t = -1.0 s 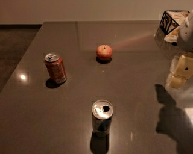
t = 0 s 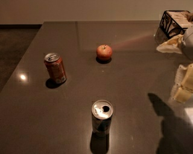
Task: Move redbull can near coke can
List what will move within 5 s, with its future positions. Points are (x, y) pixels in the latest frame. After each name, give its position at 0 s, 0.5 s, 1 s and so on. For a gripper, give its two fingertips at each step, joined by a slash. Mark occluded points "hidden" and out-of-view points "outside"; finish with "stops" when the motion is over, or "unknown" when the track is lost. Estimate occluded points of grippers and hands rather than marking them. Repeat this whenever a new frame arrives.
Red Bull can: (102, 119) (102, 119) (102, 119) (102, 119) (102, 119) (102, 116) (102, 107) (93, 92) (78, 80) (71, 77) (70, 75)
robot gripper: (157, 49)/(172, 101) (139, 63)/(156, 127) (122, 76)/(140, 153) (110, 82)/(123, 150) (97, 87)/(105, 147) (90, 90)/(93, 136) (91, 90)/(92, 111) (82, 76)/(82, 94) (68, 65)/(66, 78) (61, 62)/(57, 74) (59, 61)/(55, 73)

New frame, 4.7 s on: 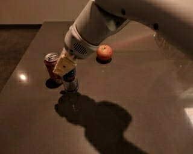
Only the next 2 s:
robot gripper: (58, 61)/(54, 73) (60, 61)/(56, 72) (62, 61)/(58, 72) (63, 59)/(57, 74) (68, 52)/(55, 82)

